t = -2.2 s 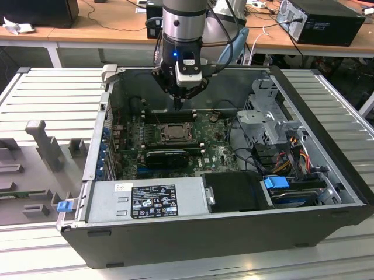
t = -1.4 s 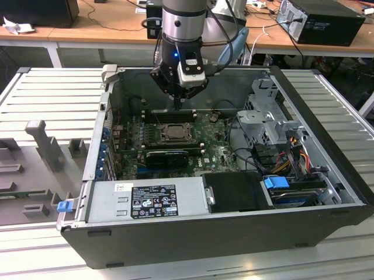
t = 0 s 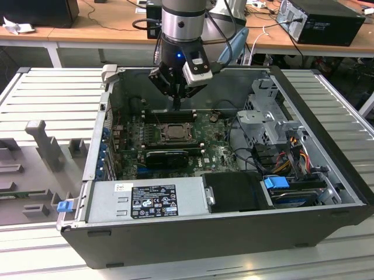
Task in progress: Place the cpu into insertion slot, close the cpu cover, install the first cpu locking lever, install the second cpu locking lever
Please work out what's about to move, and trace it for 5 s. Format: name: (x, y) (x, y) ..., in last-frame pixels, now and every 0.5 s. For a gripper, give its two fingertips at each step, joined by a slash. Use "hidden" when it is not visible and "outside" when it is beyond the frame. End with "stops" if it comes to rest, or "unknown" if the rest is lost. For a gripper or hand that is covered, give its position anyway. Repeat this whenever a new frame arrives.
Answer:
gripper: (177, 110)/(176, 110) (176, 110)/(176, 110) (176, 110)/(176, 110) (176, 107)/(175, 107) (170, 107)/(169, 107) (163, 108)/(163, 108) (161, 108)/(161, 108) (158, 108)/(157, 108) (154, 108)/(154, 108) (152, 108)/(152, 108) (150, 109)/(150, 109)

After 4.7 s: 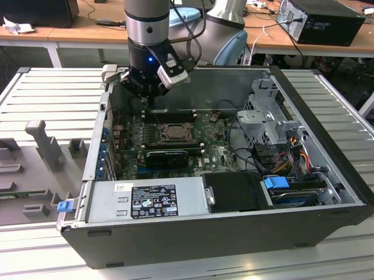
gripper: (151, 108)/(151, 108) (149, 109)/(148, 109) (144, 110)/(144, 110) (141, 111)/(141, 111) (143, 112)/(143, 112) (145, 110)/(144, 110) (146, 110)/(146, 110) (147, 110)/(147, 110) (150, 110)/(150, 110) (153, 110)/(153, 110) (155, 111)/(155, 111)

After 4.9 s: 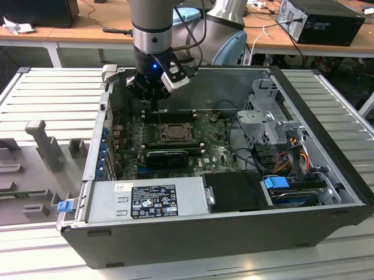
metal cpu locking lever: (160, 116) (164, 117) (169, 118) (173, 119) stops
gripper: (155, 111)/(154, 111) (157, 111)/(156, 111) (158, 111)/(158, 111) (161, 111)/(161, 111) (163, 111)/(162, 111) (166, 112)/(166, 112) (170, 114)/(170, 114) (173, 114)/(172, 114) (176, 115)/(176, 115) (179, 117)/(179, 117) (180, 118)/(179, 118)

